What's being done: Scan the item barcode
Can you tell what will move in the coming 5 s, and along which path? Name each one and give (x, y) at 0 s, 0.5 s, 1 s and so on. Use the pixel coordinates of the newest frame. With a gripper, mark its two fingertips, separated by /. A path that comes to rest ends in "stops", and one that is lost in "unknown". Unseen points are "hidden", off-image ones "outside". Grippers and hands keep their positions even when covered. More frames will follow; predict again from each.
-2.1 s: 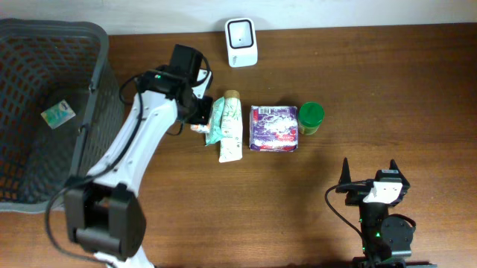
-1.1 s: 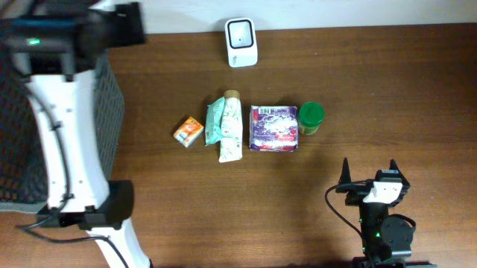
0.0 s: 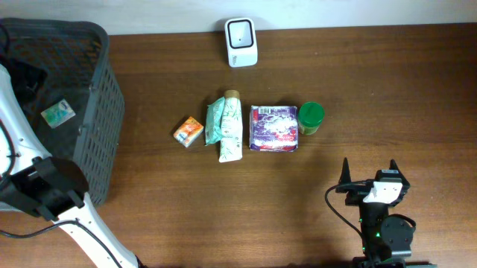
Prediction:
gray plastic basket: (54, 115) (54, 115) (53, 114) (53, 114) (52, 113) (53, 113) (54, 110) (55, 107) stops
small teal tissue pack: (58, 114) (58, 114) (58, 114) (58, 114) (58, 114) (58, 114) hidden hidden hidden hidden (93, 46)
robot's left gripper: (24, 113)/(38, 88) outside/(18, 84) (18, 136)/(30, 118) (24, 127)/(35, 112) (48, 112)/(60, 87) (54, 116)/(65, 92) (36, 111)/(65, 100) (53, 103)/(80, 102) (49, 99)/(69, 99) (54, 95)/(54, 95) (93, 39)/(93, 39)

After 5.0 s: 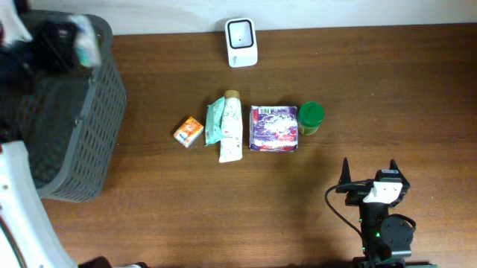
small teal tissue pack: (85, 42) (182, 92) (195, 97) (192, 95) (186, 92) stops
robot's left gripper: (78, 34)/(78, 34) (192, 83)/(192, 83) (202, 83)/(202, 83) (207, 89)/(228, 91) (200, 103)/(233, 103) (143, 140)/(192, 153) (108, 172)/(162, 173) (69, 135)/(117, 111) (34, 147)/(78, 114) stops
robot's right gripper: (348, 160)/(388, 162) (348, 160)/(388, 162) (348, 160)/(388, 162) (348, 160)/(388, 162) (348, 160)/(388, 162) (348, 160)/(388, 162) (348, 160)/(388, 162) (321, 169)/(358, 157) (318, 190)/(361, 152) (302, 135)/(325, 113) (312, 102)/(348, 106)

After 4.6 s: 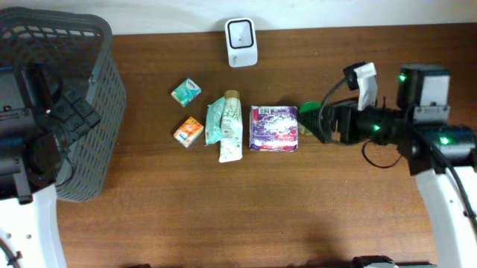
small orange tissue pack: (189, 132) (189, 132) (189, 132) (186, 132) (179, 133) (172, 134) stops
mint green wipes packet: (215, 121) (215, 121) (215, 121) (211, 121) (202, 121) (193, 121) stops
white tube with gold cap: (231, 127) (231, 127) (231, 127) (227, 127) (218, 127) (209, 127) stops
purple and red soft package: (274, 129) (274, 129) (274, 129) (269, 129) (256, 129) (244, 129) stops
jar with green lid: (310, 118) (310, 118) (310, 118) (306, 119) (295, 121) (285, 123) (281, 125) (280, 127) (273, 98) (266, 83) (260, 68)
robot's right gripper: (300, 117)/(325, 108) (310, 102)/(344, 106) (299, 107)/(328, 101) (302, 120)/(323, 117) (289, 119)/(308, 126) (271, 113)/(302, 119) (270, 117)/(299, 123) (269, 127)/(289, 131) (293, 81)/(300, 96) (261, 71)/(263, 92) (256, 95)/(269, 105)

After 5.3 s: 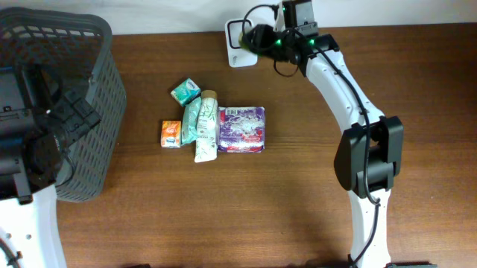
purple and red soft package: (241, 130) (241, 130) (241, 130) (241, 130) (241, 130) (241, 130) (241, 130) (242, 128) (236, 42) (265, 74) (310, 118)
jar with green lid: (256, 40) (230, 17) hidden (448, 98) (464, 127) stops
robot's right gripper: (246, 38)/(260, 43) (227, 19)/(243, 18) (344, 9)/(362, 16) (451, 95)/(466, 113) (464, 114)/outside (340, 81)/(364, 98) (253, 137)/(273, 142) (257, 138)/(257, 138) (257, 56)/(257, 56) (286, 84)/(286, 84) (336, 135)/(336, 135)

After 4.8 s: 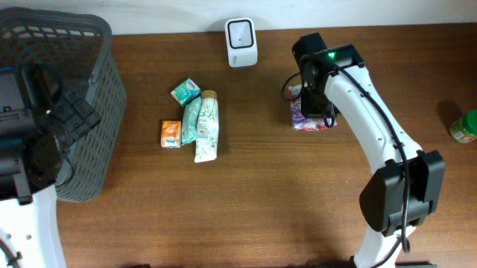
purple and red soft package: (312, 108) (309, 134) (277, 132) (265, 103) (256, 69) (253, 32) (347, 49) (439, 109) (443, 105) stops
robot's right gripper: (327, 114)/(327, 114) (293, 136)/(314, 135) (287, 112)/(324, 112) (275, 143)/(289, 147) (263, 60)/(263, 61) (236, 54)/(236, 55) (394, 71)/(394, 72) (421, 93)/(441, 119) (292, 88)/(320, 96) (204, 127)/(233, 127) (194, 132)/(218, 132)

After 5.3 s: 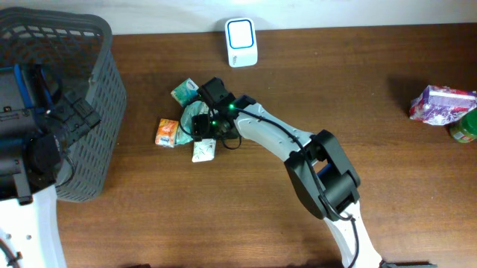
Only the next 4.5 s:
white tube with gold cap: (206, 127) (227, 131) (249, 136) (247, 136) (243, 142) (261, 149) (261, 149) (261, 149) (271, 144) (251, 146)
robot's right gripper: (194, 135)/(216, 134) (242, 148)/(247, 147) (243, 139)/(254, 138) (244, 128)/(274, 129) (229, 131)/(229, 131) (261, 132)/(293, 134) (255, 146)/(285, 141) (246, 157)/(268, 150) (270, 147)/(273, 146) (244, 150)/(246, 150)

